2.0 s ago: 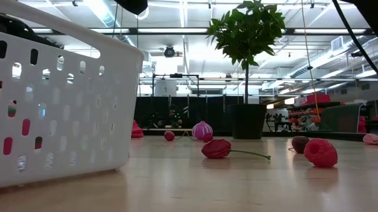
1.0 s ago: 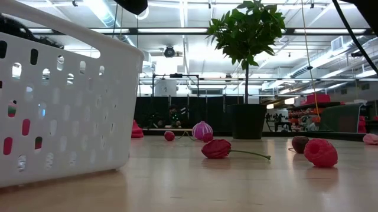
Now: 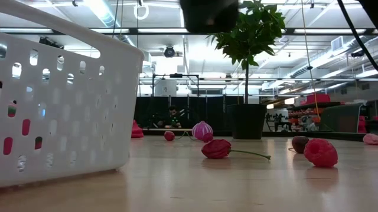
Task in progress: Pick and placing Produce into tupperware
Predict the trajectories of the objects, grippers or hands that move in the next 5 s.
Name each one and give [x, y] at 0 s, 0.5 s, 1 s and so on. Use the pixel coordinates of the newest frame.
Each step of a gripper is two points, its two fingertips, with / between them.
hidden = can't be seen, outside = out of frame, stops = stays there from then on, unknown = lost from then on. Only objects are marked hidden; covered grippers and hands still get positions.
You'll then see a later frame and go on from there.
wrinkled red pepper with green stem: [217, 149] [217, 149] [217, 149] [217, 149] [217, 149] [217, 149] [217, 149] [217, 148] [217, 148] [217, 148] [211, 133]
robot's right gripper: outside/[197, 20] outside/[266, 44] [320, 64]/[288, 83] [236, 132]/[228, 129] [207, 136]/[206, 134] [216, 163]/[217, 158] [205, 114]/[206, 115] [196, 39]/[200, 50] [194, 114]/[205, 120] [224, 159]/[231, 158] [216, 161]/[222, 159]

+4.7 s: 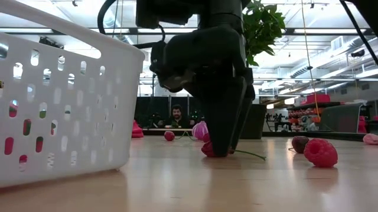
wrinkled red pepper with green stem: [217, 148] [208, 122] [198, 96] hidden hidden hidden hidden [81, 152] stops
robot's left gripper: outside outside outside outside outside outside outside outside outside [155, 8]/outside [185, 77]/[188, 71]
robot's right gripper: [215, 162]/[225, 160] [215, 160]/[218, 160] [197, 97]/[199, 98] outside outside outside/[44, 5] [48, 51]/[60, 63] outside/[80, 18] outside outside outside

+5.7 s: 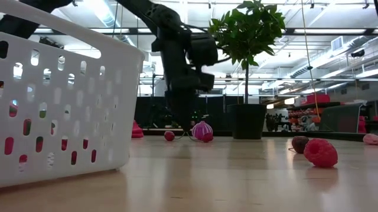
small round red pepper: [169, 136] [169, 136] [169, 136] [162, 126] [122, 96] [55, 54] [6, 24] hidden hidden hidden hidden
robot's left gripper: [186, 130]/[188, 129] [184, 133]/[185, 133] [186, 137]/[188, 137] [177, 137]/[177, 137] [162, 71]/[162, 71] outside [49, 34]/[49, 34] [67, 83]/[67, 79] [89, 45]/[88, 32] [123, 45]/[124, 38] [124, 95]/[125, 89]

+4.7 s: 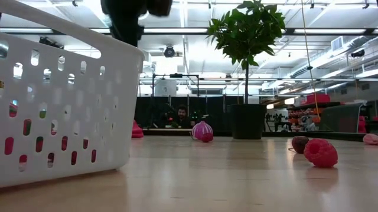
dark red produce piece: hidden hidden hidden hidden hidden [109, 70] [44, 51] hidden hidden hidden hidden
robot's left gripper: [133, 59]/[133, 50] [122, 107]/[122, 102] [119, 130]/[120, 126] [123, 143]/[126, 139] [121, 142]/[122, 142] [138, 52]/[138, 49] [34, 46]/[33, 41] outside outside [97, 36]/[99, 15] [118, 73]/[122, 53]

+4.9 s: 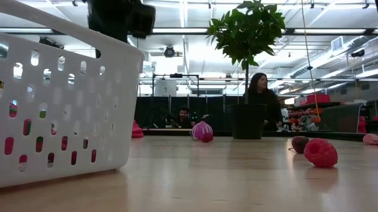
wrinkled red pepper with green stem: [81, 152] [75, 152] [68, 153] stops
pink produce piece: hidden hidden hidden hidden [123, 83] [84, 29] [35, 27] hidden hidden hidden hidden
white perforated plastic basket: [67, 100] [62, 100] [58, 100] stops
robot's left gripper: [123, 67]/[125, 48] [104, 100]/[107, 82] [84, 142]/[82, 127] [97, 145]/[98, 141] [140, 79]/[141, 77] [69, 11]/[68, 7] outside outside outside [144, 11]/[143, 4] [159, 12]/[161, 8]
robot's right gripper: outside outside outside outside outside outside outside outside outside [208, 58]/[213, 69] [192, 99]/[199, 107]

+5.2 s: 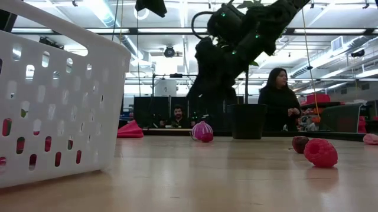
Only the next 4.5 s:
wrinkled red pepper with green stem: [66, 153] [66, 153] [66, 153] [66, 153] [66, 153] [66, 153] [66, 153] [76, 151] [80, 151] [80, 151]
small red pepper: [207, 137] [207, 137] [207, 137] [198, 111] [176, 46] hidden [28, 39] hidden hidden hidden
white perforated plastic basket: [56, 100] [56, 100] [56, 100] [56, 100] [56, 100] [56, 100] [56, 100] [62, 100] stops
robot's left gripper: [163, 15]/[165, 12] [159, 20]/[162, 17] [160, 20]/[162, 17] [160, 20]/[162, 17] [162, 15]/[164, 12] [166, 10]/[169, 7] [160, 15]/[162, 12] [159, 12]/[161, 10] [158, 13]/[160, 11] [148, 36]/[151, 31]
robot's right gripper: [185, 99]/[192, 107] [178, 129]/[187, 132] [185, 145]/[192, 146] [189, 139]/[190, 139] [155, 86]/[155, 86] outside outside outside outside outside

